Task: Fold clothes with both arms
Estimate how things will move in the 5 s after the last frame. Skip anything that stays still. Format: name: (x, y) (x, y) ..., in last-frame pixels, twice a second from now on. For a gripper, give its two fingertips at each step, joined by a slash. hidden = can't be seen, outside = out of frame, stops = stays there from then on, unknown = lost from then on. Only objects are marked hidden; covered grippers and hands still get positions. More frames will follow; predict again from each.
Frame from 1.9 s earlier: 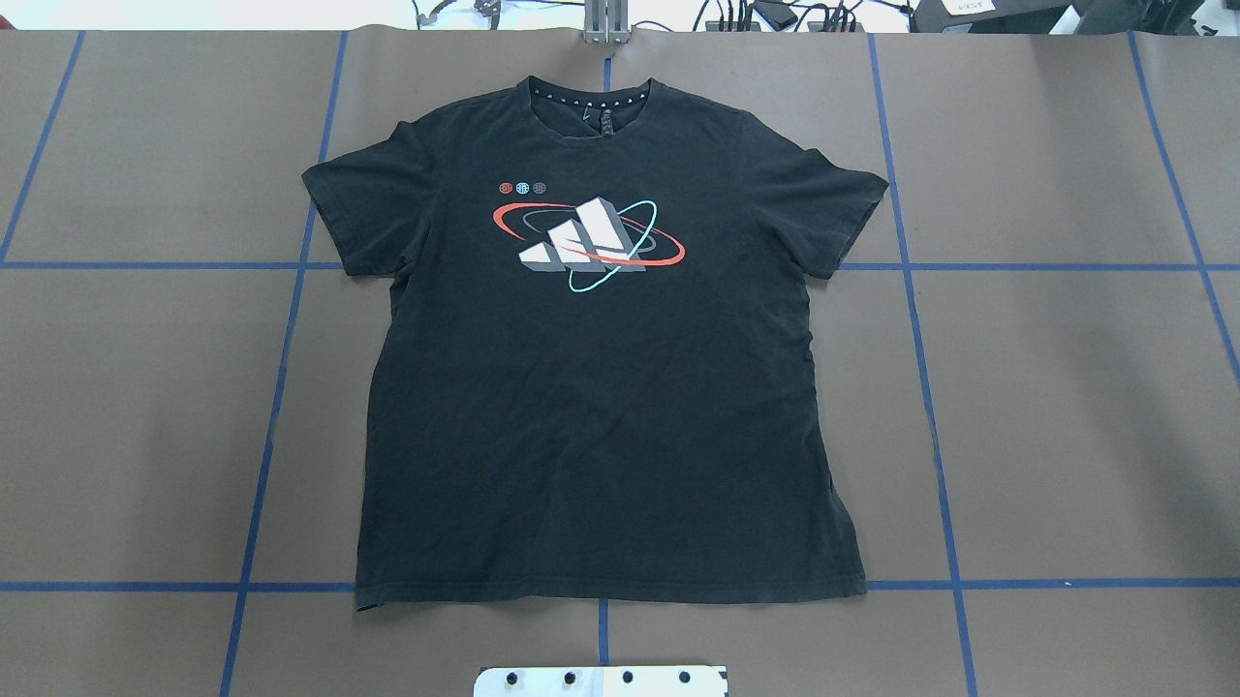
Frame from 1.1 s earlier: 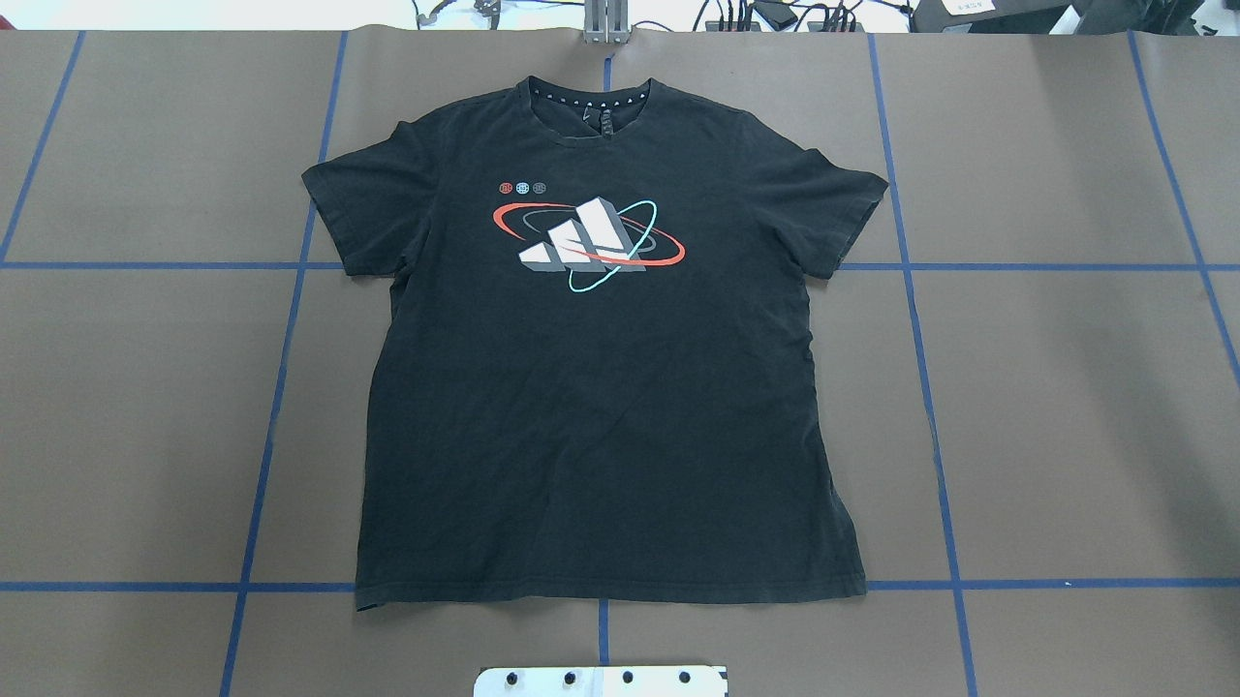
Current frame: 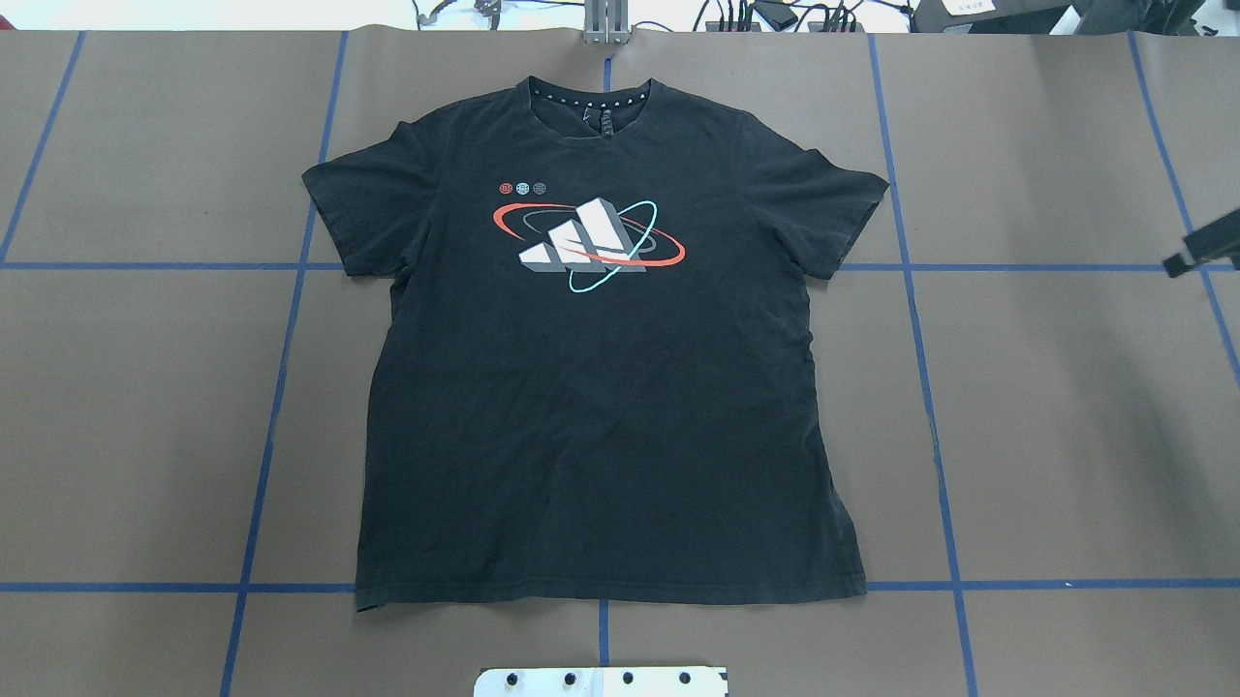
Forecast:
robot's right gripper: (1174, 271)/(1235, 263) (1023, 192)/(1081, 193) (896, 133)/(951, 133) (857, 155)/(903, 149) (863, 173)/(897, 168) (869, 181)/(902, 176) (869, 188)/(895, 184) (878, 190)/(880, 190) (854, 176)/(854, 176) (753, 183)/(753, 183) (692, 181)/(693, 181)

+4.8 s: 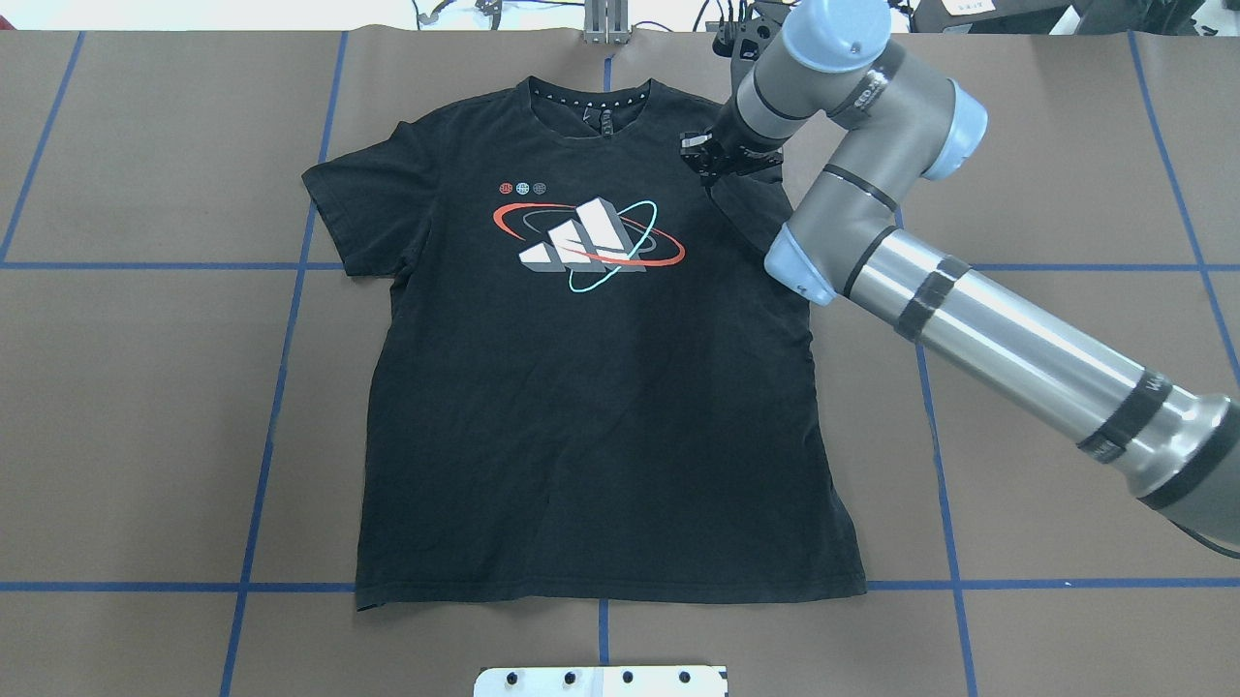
robot's left gripper: outside outside outside/(47, 196) (188, 161)/(240, 176) (266, 148)/(308, 163) (294, 156)/(318, 164) (304, 163)/(326, 171) (304, 170)/(324, 176) (315, 171)/(319, 173) (357, 149)/(357, 149) (445, 165)/(445, 165)
robot's right gripper: (705, 180)/(705, 180) (676, 186)/(678, 186) (635, 178)/(688, 185) (707, 211)/(773, 223) (761, 240)/(826, 251) (766, 243)/(831, 255) (767, 244)/(832, 256) (765, 245)/(831, 256) (763, 244)/(829, 256) (762, 239)/(828, 251) (766, 235)/(832, 247)

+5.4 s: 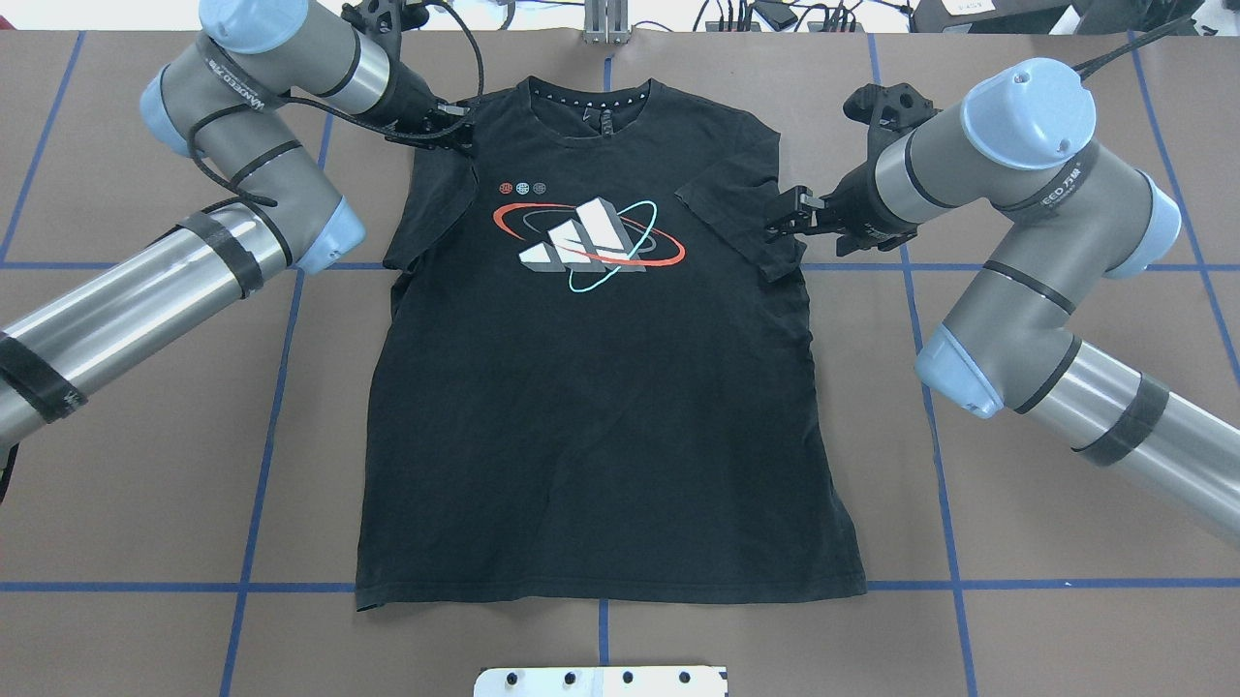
robot's left gripper: (476, 151)/(476, 151) (501, 139)/(502, 139) (482, 158)/(519, 152) (410, 238)/(464, 222) (375, 292)/(428, 275) (366, 300)/(418, 282) (363, 297)/(415, 280) (350, 301)/(401, 283) (351, 306)/(403, 286) (331, 408)/(385, 383) (342, 518)/(398, 490)
robot's right gripper: (768, 236)/(834, 248) (771, 238)/(837, 250) (779, 242)/(844, 263) (786, 324)/(847, 362) (832, 451)/(898, 490) (824, 535)/(892, 571) (822, 553)/(882, 584) (831, 559)/(872, 580) (846, 570)/(848, 571) (859, 575)/(861, 577) (859, 576)/(861, 577)

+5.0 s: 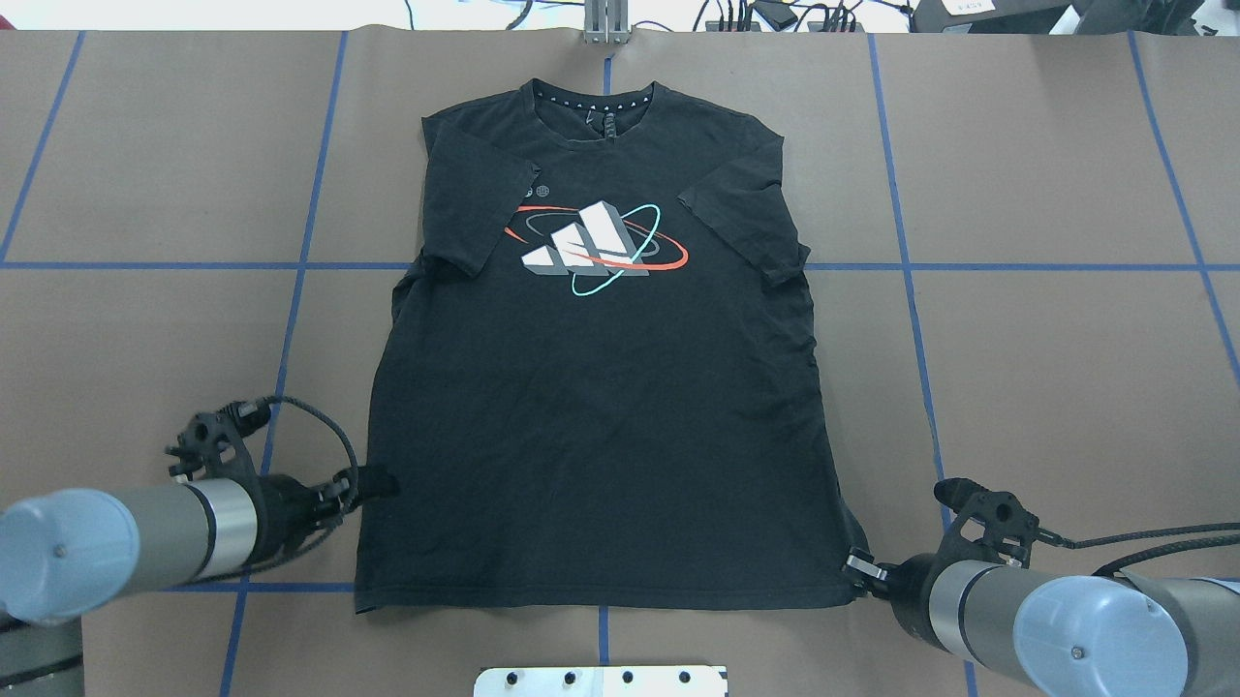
black printed T-shirt: (604, 362) (604, 362) (604, 362) (604, 362) (607, 371) (612, 394) (616, 401) (616, 346) (612, 295) (607, 268) (603, 261)
robot's left gripper: (341, 511)/(397, 482) (353, 592)/(406, 565) (349, 612)/(402, 587) (353, 612)/(397, 591) (373, 603)/(381, 598) (349, 604)/(350, 604) (345, 606)/(345, 605) (395, 417)/(395, 417) (405, 235)/(405, 235) (385, 162)/(385, 162) (392, 145)/(392, 145)
robot's right gripper: (859, 576)/(861, 577) (857, 576)/(859, 577) (857, 576)/(859, 577) (857, 576)/(860, 577) (857, 576)/(860, 577) (864, 579)/(867, 580) (914, 591)/(917, 593) (878, 444)/(880, 446) (833, 289)/(835, 291) (831, 212)/(834, 214) (829, 193)/(831, 194)

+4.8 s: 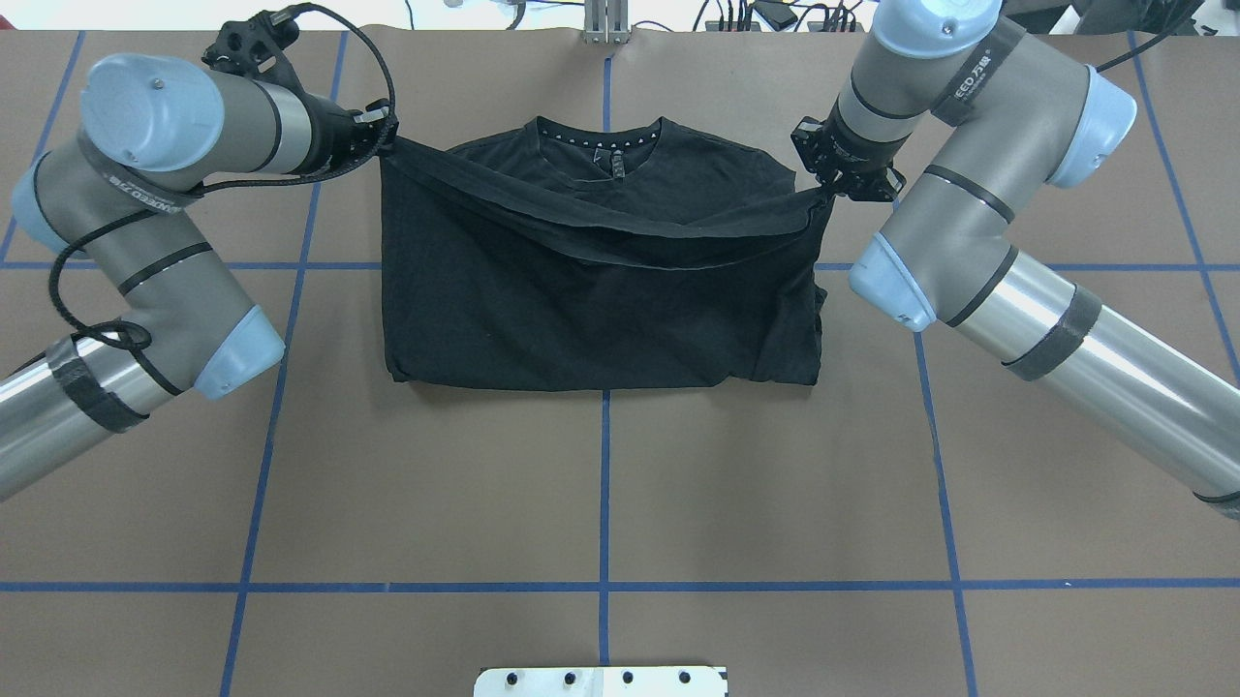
black printed T-shirt: (603, 261) (603, 260) (607, 261) (608, 261) (608, 261) (609, 262) (612, 264) (614, 266) (634, 298) (699, 411) (730, 477)
robot's left gripper: (389, 146)/(389, 146) (392, 148)/(392, 148) (371, 146)/(392, 135) (364, 143)/(400, 125) (358, 145)/(394, 125) (357, 145)/(394, 124) (356, 144)/(393, 124) (357, 144)/(394, 123) (362, 143)/(399, 123) (375, 169)/(412, 149) (395, 191)/(431, 167)
robot's right gripper: (825, 195)/(827, 197) (827, 191)/(829, 193) (789, 160)/(811, 174) (779, 183)/(818, 212) (786, 288)/(829, 322) (790, 327)/(832, 360) (785, 342)/(824, 372) (797, 357)/(804, 363) (840, 387)/(841, 389) (864, 573)/(866, 574) outside

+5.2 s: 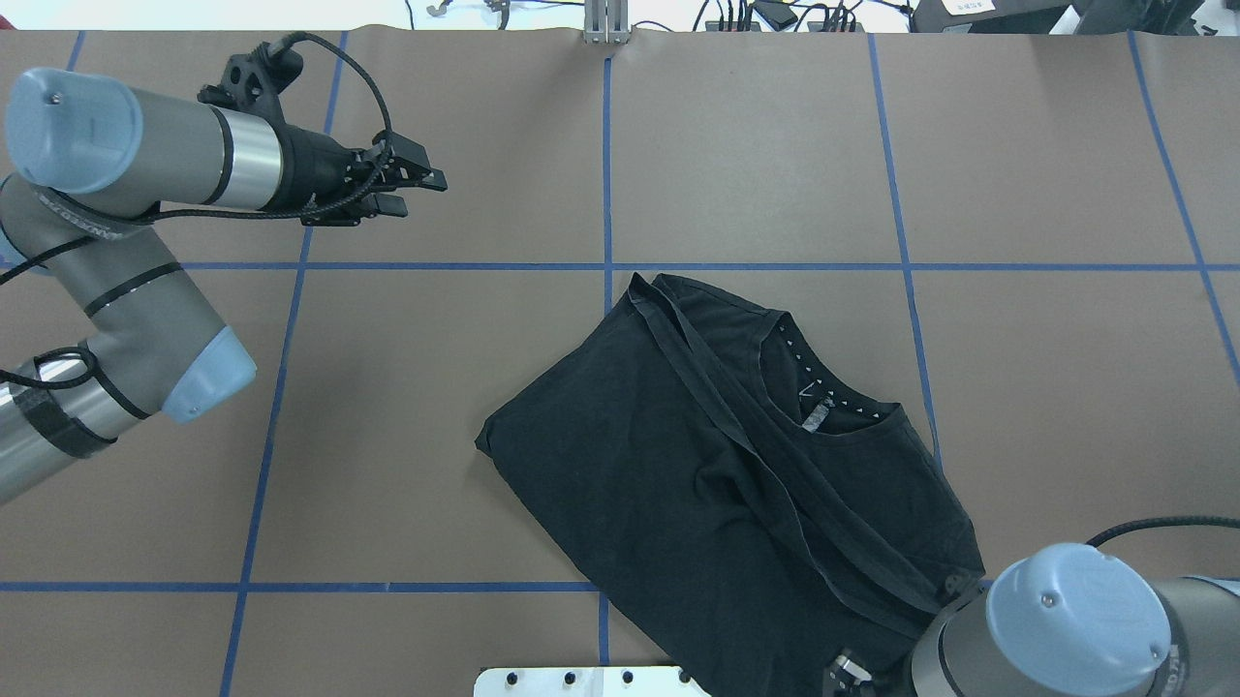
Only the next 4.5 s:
black printed T-shirt: (734, 494) (734, 494) (734, 494) (734, 494) (734, 494) (723, 478) (705, 451) (634, 354) (612, 319) (612, 319)
robot's left gripper: (408, 208)/(445, 185) (448, 328)/(492, 306) (466, 443)/(511, 423) (467, 463)/(510, 445) (470, 445)/(503, 432) (494, 429)/(496, 428) (481, 298)/(482, 297) (500, 136)/(502, 135) (497, 86)/(526, 77) (389, 169)/(448, 154)
robot's right gripper: outside (834, 563)/(900, 641) (832, 411)/(890, 479) (824, 379)/(879, 444) (829, 380)/(884, 446) (829, 385)/(884, 450) (827, 387)/(882, 451) (824, 381)/(879, 445) (779, 354)/(832, 418) (674, 404)/(736, 458)

